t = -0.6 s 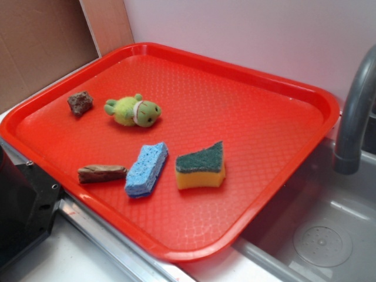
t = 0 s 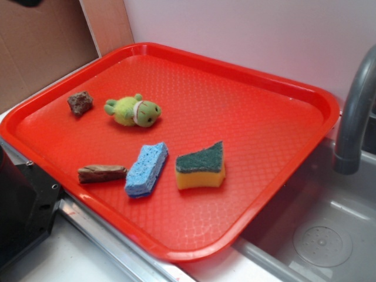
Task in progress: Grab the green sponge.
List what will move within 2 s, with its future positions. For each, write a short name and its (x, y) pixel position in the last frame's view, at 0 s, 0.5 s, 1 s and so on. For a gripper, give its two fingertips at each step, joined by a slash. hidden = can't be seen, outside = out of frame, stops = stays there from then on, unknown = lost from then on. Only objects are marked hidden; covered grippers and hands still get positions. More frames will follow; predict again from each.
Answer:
green and yellow sponge: (200, 167) (200, 167) (200, 167) (201, 168) (190, 153)
robot's right gripper: outside/(35, 3) (109, 38)/(132, 61) (160, 102)/(177, 136) (195, 150)/(215, 187) (201, 160)/(216, 186)

